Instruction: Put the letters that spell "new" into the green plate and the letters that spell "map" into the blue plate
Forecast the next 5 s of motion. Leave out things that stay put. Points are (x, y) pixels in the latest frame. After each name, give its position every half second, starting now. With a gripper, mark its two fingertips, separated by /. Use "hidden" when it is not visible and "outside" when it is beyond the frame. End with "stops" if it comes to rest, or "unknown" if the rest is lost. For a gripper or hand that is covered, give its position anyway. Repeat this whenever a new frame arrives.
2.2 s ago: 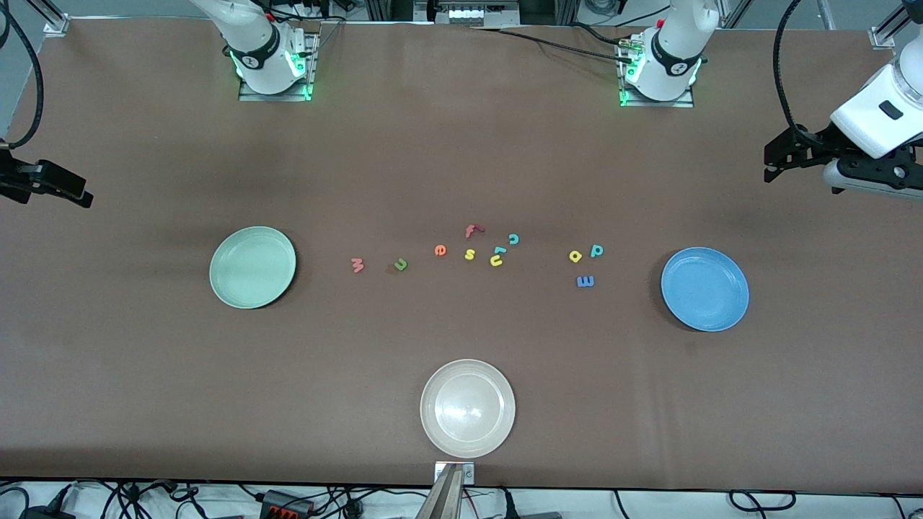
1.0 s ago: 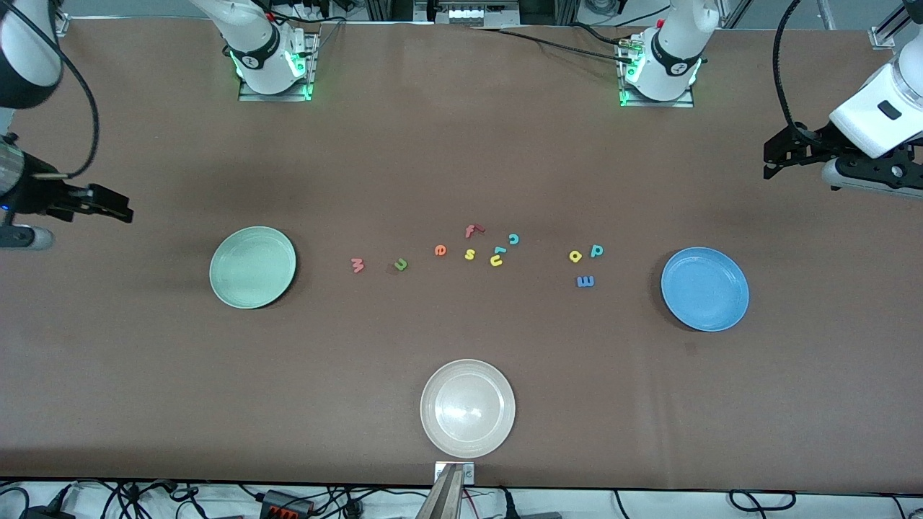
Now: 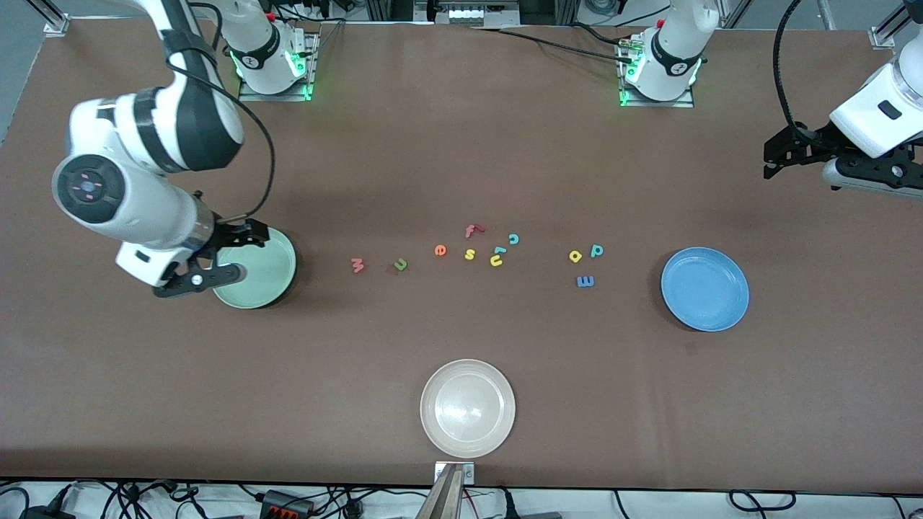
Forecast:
robot's right gripper: (212, 253)/(259, 243) (284, 274)/(326, 269) (333, 276)/(372, 272) (333, 273)/(369, 270) (344, 270)/(373, 267) (347, 265)/(374, 261) (349, 265)/(370, 262) (353, 265)/(364, 263) (351, 266)/(361, 264) (260, 257)/(272, 256) (240, 253)/(251, 253)

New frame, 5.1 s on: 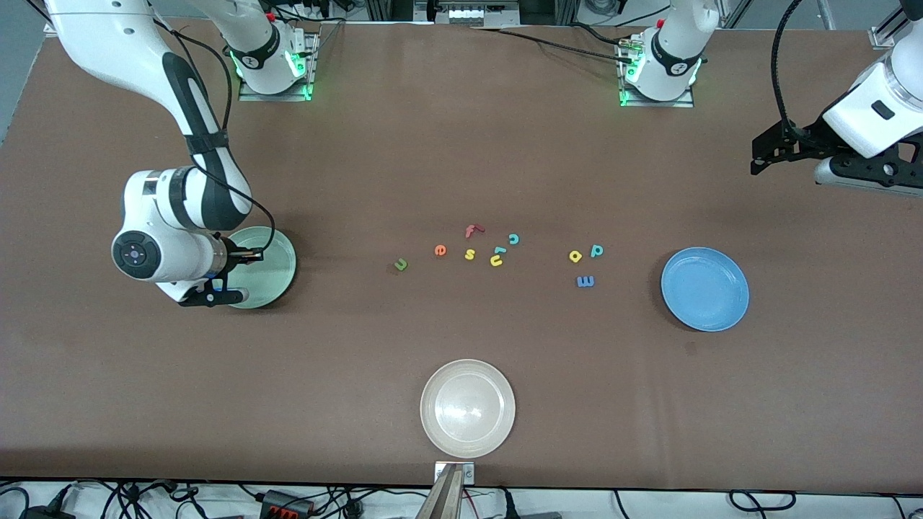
robot's right gripper: (245, 256)/(256, 255) (250, 266)/(262, 265) (218, 280)/(257, 278) (247, 280)/(289, 274) (310, 278)/(350, 271) (348, 281)/(386, 271) (376, 277)/(406, 267) (389, 272)/(413, 263) (392, 271)/(412, 262) stops

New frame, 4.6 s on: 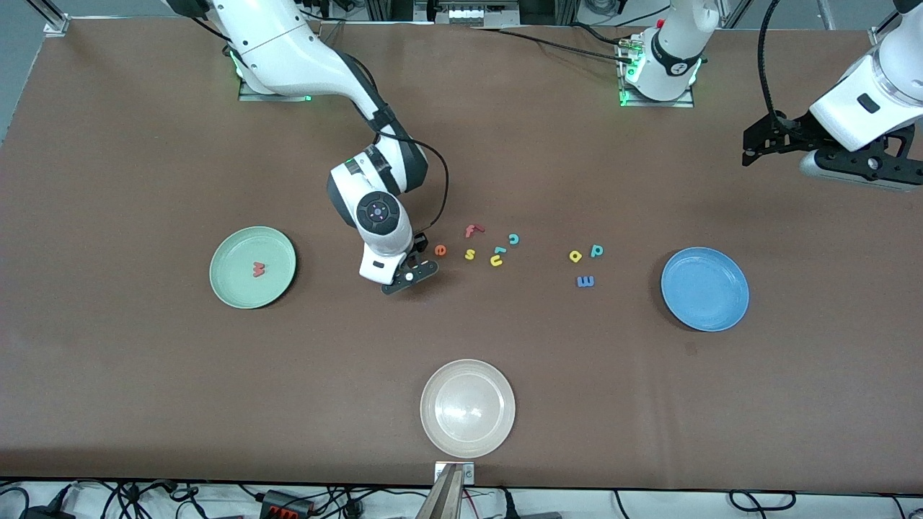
robot's right gripper: (391, 266)/(411, 256) (392, 266)/(408, 258) (388, 268)/(404, 260) (391, 267)/(402, 262) (385, 269)/(395, 265) (292, 263)/(303, 261) (263, 255)/(274, 254) (270, 255)/(280, 254) (255, 258)/(284, 256) (264, 265)/(306, 258) (307, 264)/(348, 255)

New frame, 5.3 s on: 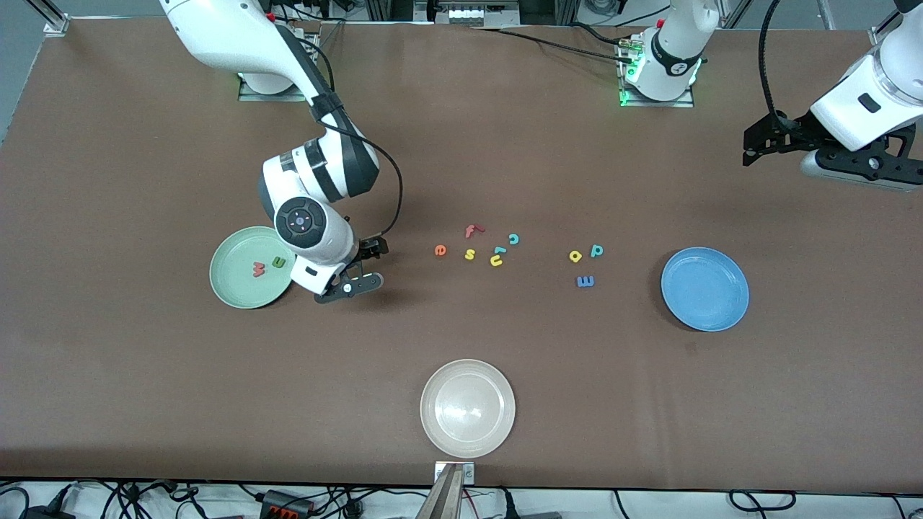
robot's left gripper: (747, 161)/(805, 171) (747, 161)/(805, 171) (748, 161)/(807, 171) (748, 161)/(806, 171) (747, 161)/(805, 171) (746, 161)/(804, 171) (746, 161)/(804, 171) (745, 161)/(803, 172) (694, 192)/(744, 204) (639, 220)/(675, 249) (616, 243)/(644, 274)
robot's right gripper: (336, 266)/(375, 255) (350, 263)/(388, 251) (373, 259)/(411, 248) (403, 255)/(441, 250) (418, 257)/(451, 260) (424, 250)/(457, 254) stops

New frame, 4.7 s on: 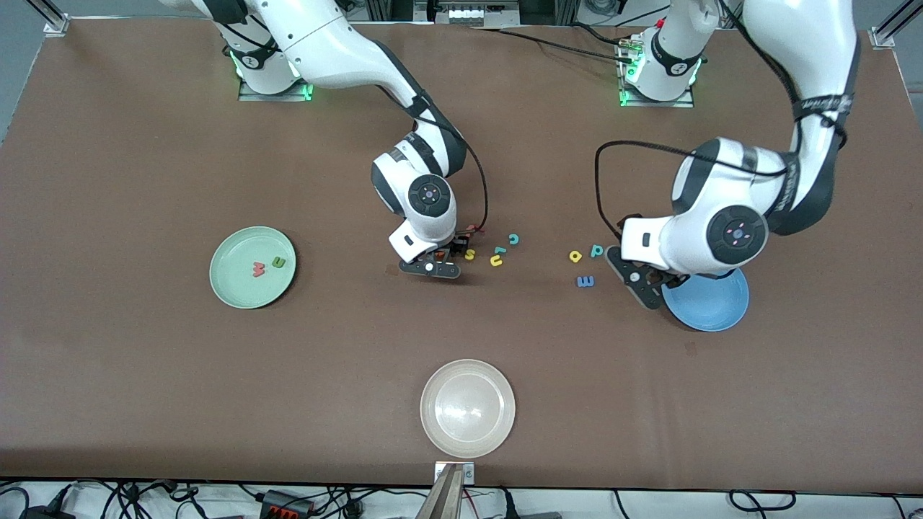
teal letter p: (596, 251) hidden hidden hidden hidden hidden hidden hidden hidden (687, 284) (687, 284)
robot's left gripper: (625, 236)/(653, 271) (607, 246)/(639, 271) (590, 244)/(622, 263) (589, 246)/(605, 256) (591, 250)/(600, 256) (620, 252)/(631, 258) (680, 268)/(692, 273) (675, 272)/(702, 284) (622, 265)/(656, 290) (585, 261)/(607, 293) (587, 275)/(602, 300)
robot's right gripper: (423, 249)/(452, 253) (429, 247)/(452, 250) (430, 250)/(447, 252) (430, 251)/(446, 253) (433, 251)/(444, 253) (412, 255)/(424, 257) (293, 268)/(305, 269) (232, 267)/(244, 267) (221, 266)/(233, 265) (229, 266)/(241, 265) (211, 271)/(245, 268)

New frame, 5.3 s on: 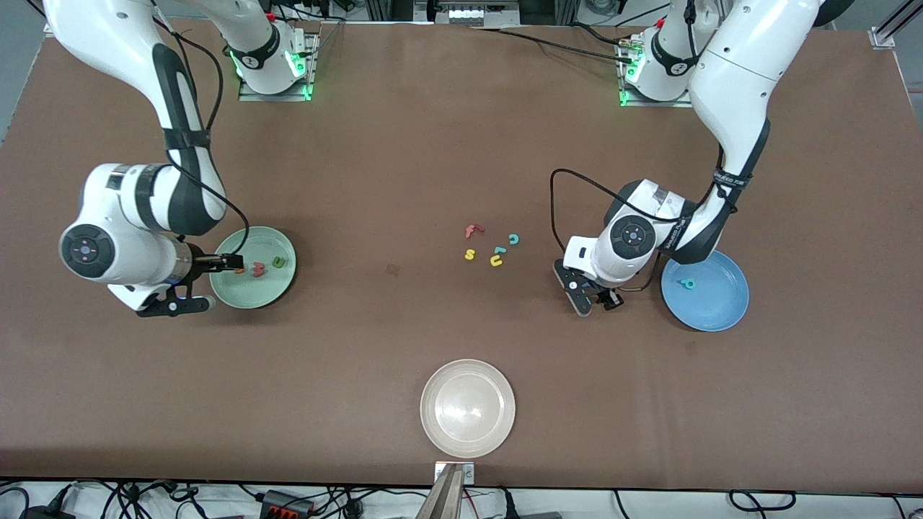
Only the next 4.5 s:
robot's left gripper: (585, 275)/(599, 299) (582, 273)/(596, 297) (585, 281)/(590, 291) (631, 279)/(638, 288) (691, 272)/(700, 280) (667, 258)/(694, 277) (591, 242)/(630, 251) (558, 239)/(593, 252) (564, 247)/(588, 260) (573, 253)/(583, 258)
robot's right gripper: (194, 267)/(236, 264) (179, 258)/(224, 261) (152, 266)/(199, 270) (108, 260)/(157, 269) (78, 248)/(128, 256) (37, 220)/(91, 224) (23, 209)/(83, 214) (38, 186)/(96, 190) (53, 166)/(109, 169) (51, 169)/(107, 172)

